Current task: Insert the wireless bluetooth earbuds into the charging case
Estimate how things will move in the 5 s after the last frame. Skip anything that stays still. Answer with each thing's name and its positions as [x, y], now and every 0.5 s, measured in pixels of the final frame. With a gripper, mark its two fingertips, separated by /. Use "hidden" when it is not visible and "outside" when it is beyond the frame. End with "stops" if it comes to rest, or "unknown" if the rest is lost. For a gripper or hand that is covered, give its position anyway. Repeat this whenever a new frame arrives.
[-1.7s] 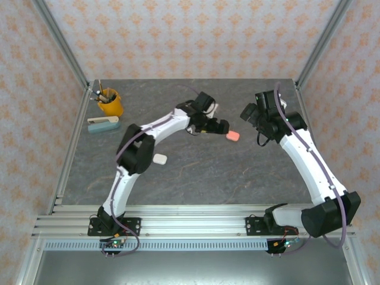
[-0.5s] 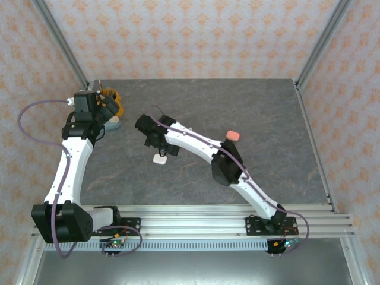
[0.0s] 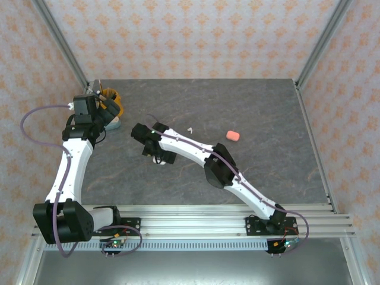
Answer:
white charging case: [160, 159] [160, 160] [167, 160] [197, 159] [208, 164] [208, 165] [208, 165] [208, 162] [208, 152] [205, 147] [204, 147]
robot's left gripper: [96, 123]/[112, 107] [97, 124]/[113, 108] [101, 125]/[116, 109] [120, 128]/[136, 114] [137, 131]/[154, 120] [140, 132]/[157, 121] [144, 143]/[161, 133] [155, 150]/[172, 142] [171, 154]/[187, 149] [187, 152]/[199, 150] [192, 151]/[202, 148]
robot's right gripper: [152, 154]/[169, 159] [154, 158]/[169, 162] [163, 158]/[174, 160] [198, 157]/[209, 160] [203, 160]/[215, 165] [203, 161]/[217, 166] [204, 161]/[215, 166] [206, 159]/[216, 165] [206, 147]/[214, 154] [202, 142]/[209, 150] [201, 142]/[208, 150]

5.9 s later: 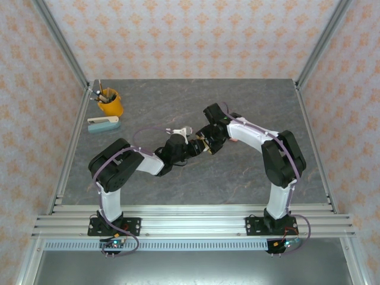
white charging case: [204, 145] [196, 129] [193, 124] [193, 125] [193, 121] [195, 118] [196, 116] [196, 113] [197, 109] [198, 117] [198, 126]
robot's left gripper: [202, 145]/[205, 143] [194, 127]/[196, 126] [193, 126]/[195, 126] [191, 125]/[194, 125] [191, 119]/[193, 119] [194, 119]/[196, 119] [195, 115]/[197, 115] [196, 114]/[198, 113] [192, 113]/[200, 113] [184, 99]/[196, 102] [189, 124]/[198, 125]
robot's right gripper: [200, 139]/[209, 149] [213, 119]/[223, 130] [202, 118]/[211, 123] [198, 126]/[206, 130] [208, 124]/[214, 129] [204, 118]/[208, 121] [200, 118]/[203, 121] [200, 116]/[201, 117] [202, 114]/[202, 114] [210, 122]/[210, 122] [211, 128]/[211, 128]

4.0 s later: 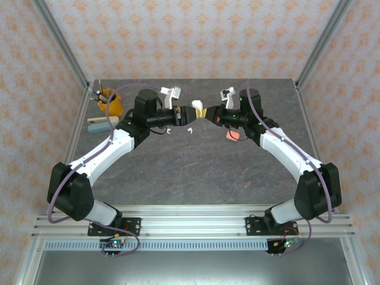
white charging case: [197, 109] [198, 117] [198, 126] [199, 131] [199, 131] [199, 131] [198, 127] [192, 117] [171, 109] [148, 105] [136, 102]
robot's left gripper: [193, 113]/[200, 113] [183, 99]/[196, 101] [188, 124]/[198, 125] [193, 132]/[198, 131] [195, 135]/[197, 134] [197, 134]/[198, 133] [197, 132]/[197, 132] [191, 121]/[193, 121] [169, 100]/[172, 101] [148, 110]/[151, 110] [135, 103]/[138, 103]
robot's right gripper: [202, 114]/[202, 114] [210, 121]/[210, 121] [211, 128]/[211, 128] [206, 131]/[206, 131] [205, 131]/[205, 131] [204, 131]/[204, 131] [204, 128]/[211, 125] [220, 120]/[230, 121] [216, 128]/[226, 133] [182, 121]/[192, 123] [166, 128]/[177, 128]

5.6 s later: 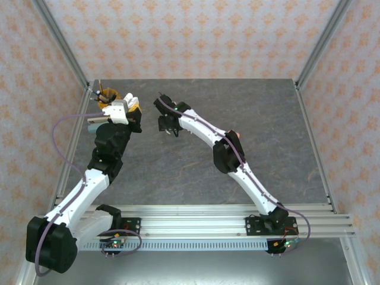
white charging case: [131, 102] [130, 102] [130, 102] [130, 103] [131, 104] [137, 109] [152, 112] [172, 114] [193, 115] [208, 106] [212, 93]
robot's left gripper: [132, 104]/[135, 104] [131, 104]/[135, 104] [131, 105]/[134, 105] [131, 105]/[134, 105] [132, 106]/[135, 106] [135, 110]/[138, 110] [151, 122]/[154, 123] [172, 133]/[174, 134] [192, 126]/[195, 128] [210, 108]/[213, 110] [214, 95]/[217, 97]
robot's right gripper: [163, 127]/[174, 126] [163, 129]/[172, 128] [165, 130]/[172, 129] [167, 130]/[171, 129] [172, 136]/[176, 135] [182, 138]/[185, 138] [192, 134]/[196, 134] [201, 124]/[205, 124] [206, 108]/[210, 108] [217, 87]/[221, 88] [218, 86]/[222, 87]

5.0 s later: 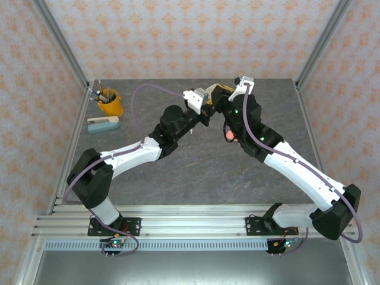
white charging case: [212, 93] [214, 93] [214, 92] [214, 92] [214, 91] [214, 91] [214, 91] [213, 91] [212, 91] [206, 92] [181, 96]
robot's left gripper: [214, 95]/[217, 97] [216, 95]/[219, 97] [216, 95]/[219, 97] [216, 94]/[220, 96] [216, 94]/[219, 96] [216, 94]/[219, 97] [216, 94]/[219, 96] [215, 94]/[218, 96] [215, 95]/[218, 97] [212, 93]/[215, 96] [179, 99]/[182, 101]
robot's right gripper: [218, 86]/[222, 87] [223, 81]/[227, 82] [220, 81]/[223, 83] [216, 85]/[219, 86] [215, 85]/[218, 86] [217, 87]/[219, 88] [217, 88]/[221, 89] [214, 88]/[219, 90] [214, 85]/[221, 88] [220, 83]/[230, 88] [222, 90]/[235, 96]

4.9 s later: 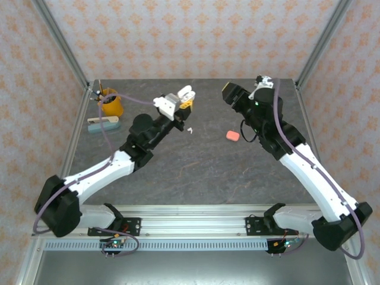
white charging case: [186, 94] [157, 103] [149, 103] [149, 103] [152, 104] [153, 105] [154, 104] [155, 103] [161, 104] [167, 105] [171, 105]
white earbud 1: [191, 94] [161, 102] [153, 102] [153, 102] [156, 103] [158, 104] [159, 104] [159, 102] [166, 103] [172, 104] [176, 105]
robot's left gripper: [187, 98]/[190, 100] [158, 106]/[162, 108] [150, 106]/[154, 107] [149, 106]/[153, 107] [152, 107]/[155, 108] [154, 108]/[158, 109] [155, 108]/[159, 109] [155, 106]/[159, 107] [156, 106]/[160, 107] [163, 106]/[166, 108] [181, 106]/[183, 109]
robot's right gripper: [228, 86]/[240, 93] [196, 117]/[208, 119] [185, 131]/[196, 128] [184, 131]/[195, 128] [187, 129]/[196, 127] [188, 129]/[195, 127] [188, 129]/[195, 128] [189, 130]/[195, 130] [192, 131]/[197, 131] [196, 110]/[201, 110] [208, 87]/[213, 87]

